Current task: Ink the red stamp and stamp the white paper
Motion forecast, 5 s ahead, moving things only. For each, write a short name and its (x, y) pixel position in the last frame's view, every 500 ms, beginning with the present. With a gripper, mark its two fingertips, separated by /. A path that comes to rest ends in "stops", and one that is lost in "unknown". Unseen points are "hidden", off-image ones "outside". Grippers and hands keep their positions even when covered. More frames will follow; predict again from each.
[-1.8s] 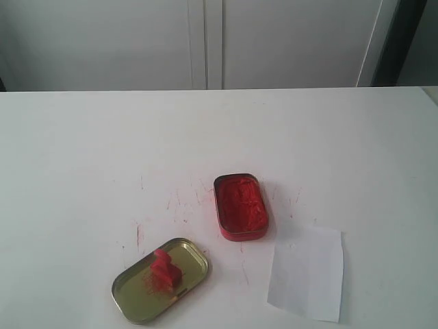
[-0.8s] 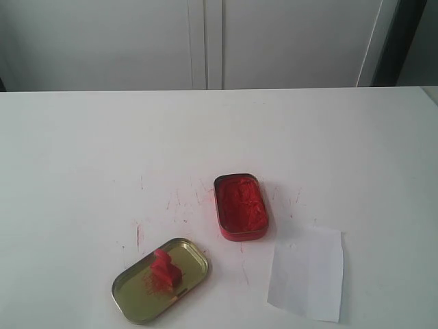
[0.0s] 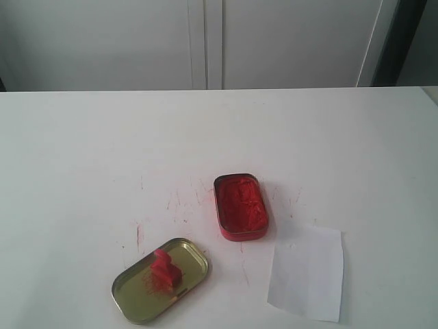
robot's left gripper: outside outside outside outside outside (64, 171)/(66, 173) (131, 177)/(132, 179) (146, 191)/(146, 194) (172, 213)/(171, 215) (145, 260)/(143, 262) (162, 246)/(160, 249)

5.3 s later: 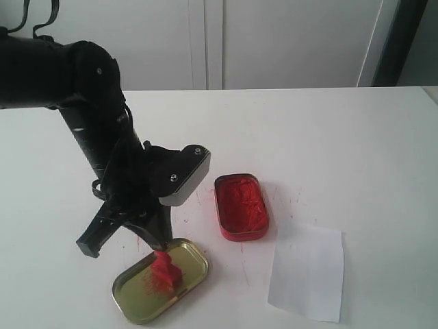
red stamp: (166, 270) (166, 270) (166, 270) (166, 270) (166, 271) (169, 262) (186, 209) (205, 171) (223, 180) (239, 188) (242, 193)
robot's left gripper: (164, 238)/(156, 251) (171, 240)/(156, 263) (167, 254)/(151, 276) (167, 259)/(152, 281) (164, 264)/(156, 275) (166, 254)/(159, 265) (183, 203)/(180, 214) (199, 166)/(199, 176) (215, 171)/(217, 180) (239, 183)/(242, 192) (242, 191)/(245, 199)

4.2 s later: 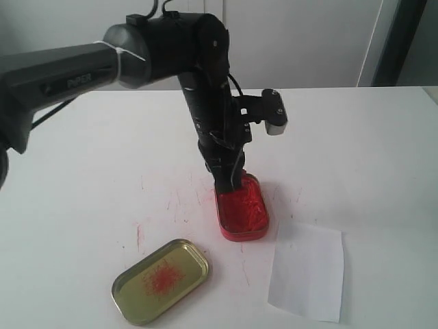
red stamp: (233, 184) (243, 191) (241, 195) (240, 197) (240, 199) (240, 200) (240, 201) (236, 199) (236, 194) (238, 189) (239, 188)
red ink paste tin: (241, 207) (241, 207) (241, 207) (241, 207) (241, 207) (241, 207) (241, 207) (237, 205) (238, 200) (239, 195) (241, 194)
robot's left gripper: (230, 178)/(232, 187) (241, 185)/(243, 194) (239, 189)/(242, 197) (237, 183)/(240, 192) (237, 194)/(240, 202) (234, 200)/(237, 209) (234, 196)/(236, 204) (233, 190)/(235, 198) (231, 181)/(234, 189) (235, 174)/(237, 183) (238, 175)/(241, 184)

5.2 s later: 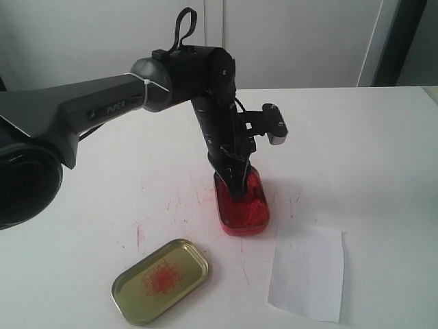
red stamp: (240, 194) (240, 197) (240, 188) (240, 185) (240, 184) (241, 181) (239, 183) (249, 179) (270, 198) (293, 222) (315, 247)
robot's left gripper: (237, 183)/(240, 191) (237, 185)/(239, 193) (237, 180)/(240, 188) (237, 177)/(239, 185) (236, 177)/(239, 185) (239, 173)/(242, 181) (237, 175)/(240, 183) (240, 167)/(243, 175) (268, 186)/(271, 195) (288, 205)/(291, 216) (309, 239)/(312, 250)

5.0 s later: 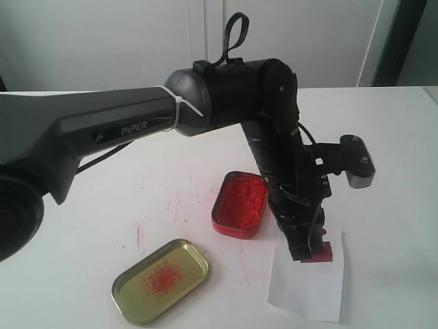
red stamp: (315, 247) (313, 259) (306, 266) (303, 269) (303, 269) (303, 269) (303, 269) (303, 268) (300, 265) (299, 254) (297, 240)
white paper sheet: (307, 271) (307, 271) (307, 271) (307, 271) (307, 271) (307, 271) (307, 271) (306, 271) (305, 268) (302, 264) (299, 259)
robot's left gripper: (309, 239)/(312, 250) (302, 245)/(304, 257) (310, 256)/(313, 268) (299, 260)/(302, 272) (295, 271)/(298, 283) (295, 271)/(297, 283) (294, 270)/(297, 282) (298, 264)/(301, 276) (296, 256)/(299, 268) (294, 254)/(299, 266) (292, 233)/(298, 244)

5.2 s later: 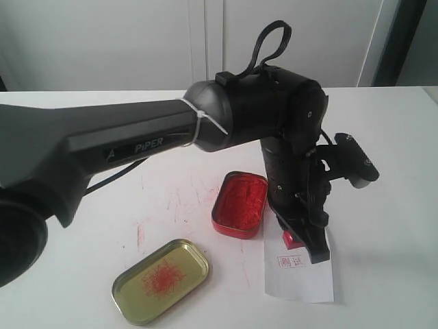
red stamp: (296, 234) (291, 227) (285, 219) (276, 222) (262, 242) (251, 257) (249, 252) (244, 261) (241, 262) stops
robot's left gripper: (294, 226)/(300, 237) (292, 230)/(299, 240) (285, 222)/(293, 228) (263, 227)/(269, 230) (248, 254)/(255, 257) (235, 250)/(242, 252) (241, 250)/(247, 251) (236, 258)/(243, 259) (232, 259)/(238, 261) (230, 258)/(239, 260) (224, 259)/(233, 263)

